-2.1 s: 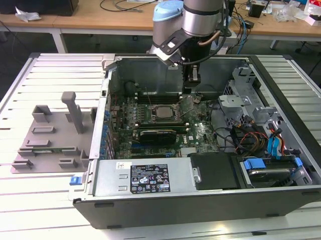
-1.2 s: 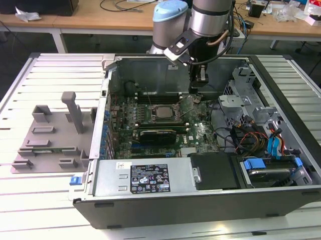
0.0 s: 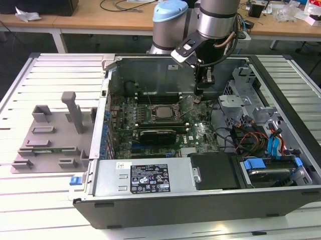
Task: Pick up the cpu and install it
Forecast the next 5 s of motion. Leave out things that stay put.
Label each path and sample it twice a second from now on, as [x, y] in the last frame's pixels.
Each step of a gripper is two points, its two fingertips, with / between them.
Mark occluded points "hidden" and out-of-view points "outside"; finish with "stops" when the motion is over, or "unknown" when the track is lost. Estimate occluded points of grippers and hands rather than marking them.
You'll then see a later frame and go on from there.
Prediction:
gripper: [198, 94]/[198, 94] [198, 95]/[198, 94] [197, 97]/[197, 97] [199, 99]/[199, 98] [199, 101]/[199, 101] [198, 105]/[198, 105] [197, 105]/[197, 105] [196, 105]/[196, 105] [196, 105]/[196, 105] [194, 105]/[194, 105] [189, 105]/[189, 105]

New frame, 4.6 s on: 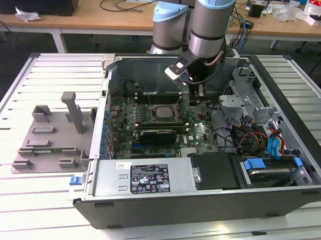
metal CPU socket retention bracket: [183, 105] [179, 107] [175, 108] [171, 110] [167, 111] stops
gripper: [193, 105]/[193, 105] [188, 105]/[188, 105] [185, 105]/[185, 105] [181, 106]/[181, 105] [173, 106]/[173, 106] [168, 107]/[168, 106] stops

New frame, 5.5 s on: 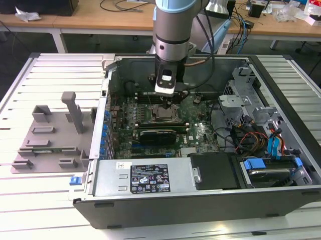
gripper: [167, 108]/[167, 108] [167, 108]/[167, 108] [167, 108]/[167, 108] [167, 108]/[166, 108] [166, 108]/[166, 108] [165, 109]/[165, 109] [163, 109]/[163, 109] [162, 110]/[162, 110] [161, 110]/[161, 110] [159, 111]/[159, 111] [157, 112]/[157, 112]

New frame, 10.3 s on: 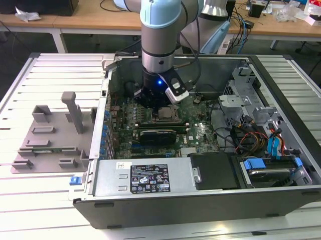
gripper: [156, 116]/[156, 116] [156, 116]/[156, 116] [156, 116]/[156, 116] [156, 115]/[156, 115] [156, 112]/[156, 112] [156, 108]/[156, 108] [157, 106]/[156, 106] [166, 106]/[166, 106] stops

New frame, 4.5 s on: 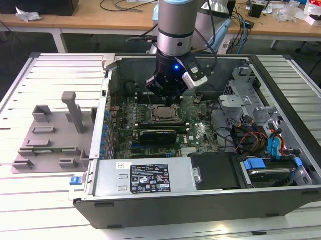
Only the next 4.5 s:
gripper: [168, 106]/[168, 106] [168, 106]/[168, 106] [169, 99]/[168, 99] [167, 97]/[166, 97] [166, 97]/[166, 97] [163, 97]/[163, 97] [159, 98]/[159, 98] [158, 98]/[158, 98] [154, 98]/[153, 98] [149, 98]/[149, 98]

